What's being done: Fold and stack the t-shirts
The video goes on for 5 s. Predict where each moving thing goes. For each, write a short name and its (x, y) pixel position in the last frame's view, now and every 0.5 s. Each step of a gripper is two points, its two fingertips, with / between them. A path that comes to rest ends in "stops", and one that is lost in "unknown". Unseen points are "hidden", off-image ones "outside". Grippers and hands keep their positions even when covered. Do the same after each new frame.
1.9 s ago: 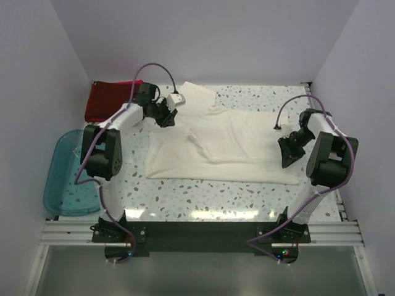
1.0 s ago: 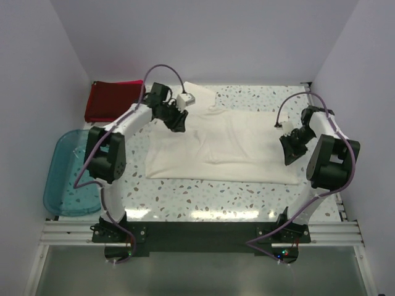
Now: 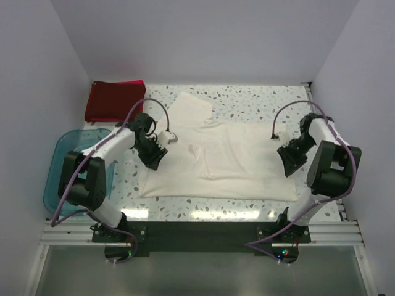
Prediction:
white t-shirt with red Coca-Cola print: (215, 157) (215, 157) (215, 157) (215, 157) (215, 157) (215, 157) (215, 157) (215, 158) (216, 167) (217, 171) (217, 171)
robot's left gripper: (153, 164)/(157, 169) (169, 94)/(176, 101) (166, 97)/(174, 102) (167, 102)/(177, 107) (175, 102)/(182, 106) (180, 103)/(180, 103) (175, 96)/(175, 96) (171, 104)/(171, 104) (163, 122)/(163, 122) (160, 149)/(160, 149) (159, 154)/(159, 154)
robot's right gripper: (286, 176)/(288, 174) (284, 124)/(291, 121) (278, 125)/(286, 122) (279, 126)/(280, 125) (279, 126)/(279, 126) (279, 127)/(279, 127) (281, 125)/(281, 125) (285, 125)/(285, 125) (285, 140)/(285, 140) (285, 149)/(285, 149) (285, 155)/(285, 155)

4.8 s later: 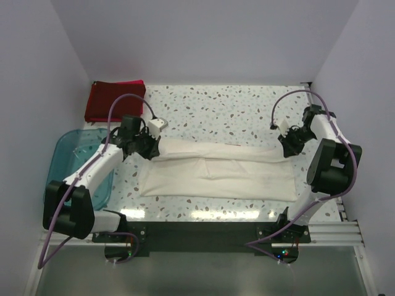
robot's left gripper: (158, 154)/(158, 154) (158, 156)/(158, 156) (157, 151)/(157, 151) (159, 154)/(159, 154) (160, 166)/(160, 166) (158, 166)/(160, 171) (163, 148)/(167, 152) (162, 153)/(167, 157) (171, 163)/(171, 163) (168, 189)/(168, 189) (160, 195)/(160, 195)
robot's right gripper: (285, 156)/(285, 156) (285, 155)/(285, 155) (286, 154)/(287, 154) (287, 153)/(287, 153) (287, 158)/(287, 158) (291, 159)/(293, 153) (282, 152)/(284, 150) (282, 168)/(283, 167) (279, 154)/(282, 149) (247, 147)/(249, 144) (230, 155)/(232, 152)

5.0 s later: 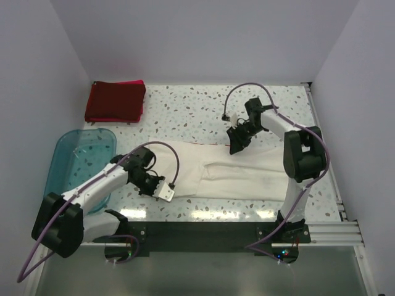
white t-shirt with red Coca-Cola print: (217, 171) (217, 171) (217, 171) (217, 171) (217, 171) (217, 171) (223, 164) (219, 152) (219, 150) (221, 154) (220, 150)
robot's left gripper: (161, 195)/(161, 195) (163, 190)/(163, 191) (171, 164)/(171, 165) (171, 153)/(171, 154) (164, 146)/(167, 152) (170, 163)/(173, 167) (174, 145)/(176, 147) (175, 93)/(187, 102) (176, 105)/(185, 110) (178, 128)/(182, 130) (182, 109)/(185, 112)
robot's right gripper: (230, 153)/(232, 151) (233, 166)/(235, 163) (235, 159)/(237, 155) (244, 157)/(247, 153) (254, 156)/(257, 152) (270, 158)/(272, 155) (275, 164)/(277, 161) (268, 166)/(270, 163) (266, 182)/(267, 179) (259, 183)/(259, 181) (258, 170)/(258, 169)

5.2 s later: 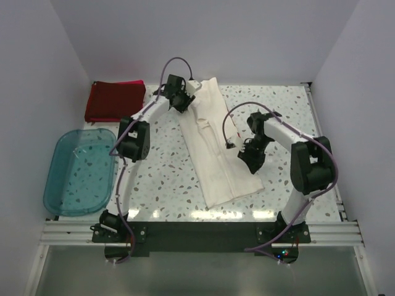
white t-shirt with red Coca-Cola print: (218, 147) (215, 148) (210, 155) (210, 154) (207, 149) (205, 142) stops
robot's left gripper: (182, 104)/(186, 108) (175, 89)/(182, 94) (176, 128)/(181, 132) (181, 128)/(185, 130) (181, 120)/(185, 122) (178, 112)/(186, 118) (172, 131)/(174, 146) (180, 184)/(175, 198) (180, 192)/(176, 202) (181, 194)/(181, 194) (183, 191)/(183, 191)
robot's right gripper: (252, 173)/(252, 172) (240, 187)/(240, 186) (220, 190)/(220, 189) (217, 139)/(218, 138) (222, 132)/(223, 130) (222, 121)/(227, 117) (225, 146)/(228, 136) (228, 197)/(226, 190) (229, 202)/(228, 195) (227, 195)/(227, 195) (231, 196)/(231, 196)

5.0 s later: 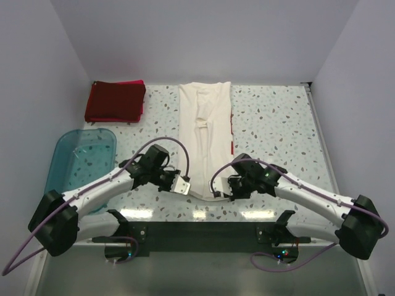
white t-shirt with red Coca-Cola print: (206, 142) (204, 130) (204, 123) (203, 120) (202, 119) (202, 119) (203, 120) (203, 122) (201, 125) stops
robot's left gripper: (182, 188)/(182, 188) (182, 154)/(182, 154) (181, 126)/(181, 126) (182, 118)/(182, 118) (182, 108)/(182, 116) (175, 107)/(178, 114) (179, 143)/(182, 145) (181, 156)/(183, 157) (174, 144)/(177, 154) (177, 153)/(178, 165) (177, 158)/(177, 159)
robot's right gripper: (231, 195)/(231, 195) (226, 157)/(226, 157) (222, 129)/(222, 129) (221, 123)/(221, 123) (225, 122)/(225, 120) (226, 117)/(228, 113) (216, 151)/(218, 150) (227, 162)/(229, 160) (227, 165)/(229, 155) (224, 168)/(225, 159) (225, 162)/(225, 162)

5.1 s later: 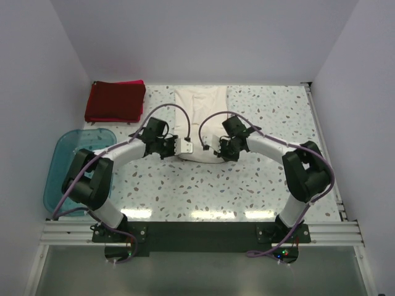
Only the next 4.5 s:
white t-shirt with red Coca-Cola print: (201, 125) (202, 119) (205, 144) (206, 169) (203, 168) (202, 174) (202, 179) stops
robot's left gripper: (178, 152)/(178, 153) (180, 126)/(180, 127) (183, 173)/(182, 175) (181, 155)/(181, 156) (181, 152)/(181, 153) (179, 161)/(179, 163) (190, 143)/(189, 153) (205, 154)/(203, 163) (205, 164)/(204, 165) (208, 160)/(208, 161)
robot's right gripper: (226, 159)/(226, 159) (229, 130)/(229, 130) (240, 173)/(240, 172) (235, 164)/(235, 164) (229, 157)/(229, 156) (228, 168)/(228, 168) (221, 151)/(223, 149) (213, 147)/(214, 146) (206, 153)/(207, 152) (205, 155)/(205, 155)

